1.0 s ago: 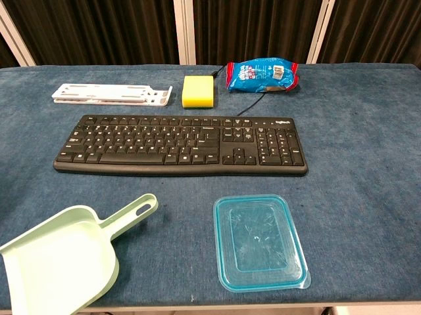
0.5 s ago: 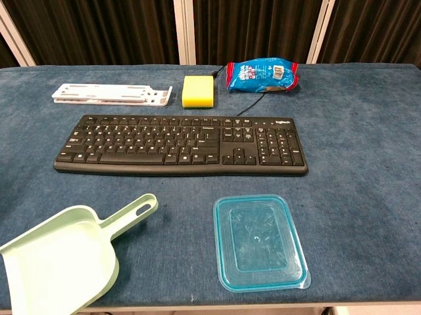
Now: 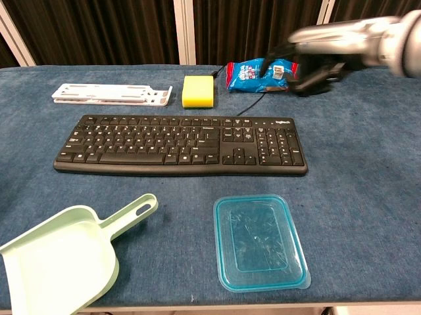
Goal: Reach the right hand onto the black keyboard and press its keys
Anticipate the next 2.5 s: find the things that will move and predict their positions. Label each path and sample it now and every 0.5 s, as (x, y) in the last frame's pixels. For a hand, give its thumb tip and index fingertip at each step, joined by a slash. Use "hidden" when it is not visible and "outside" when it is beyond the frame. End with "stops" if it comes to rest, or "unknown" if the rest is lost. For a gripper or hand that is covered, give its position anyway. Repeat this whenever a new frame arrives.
black five-fingered robot hand: (290, 90)/(261, 75) (196, 123)/(181, 114) (184, 130)/(175, 122) (183, 136)/(175, 129) (207, 110)/(194, 93) (241, 72)/(220, 38)

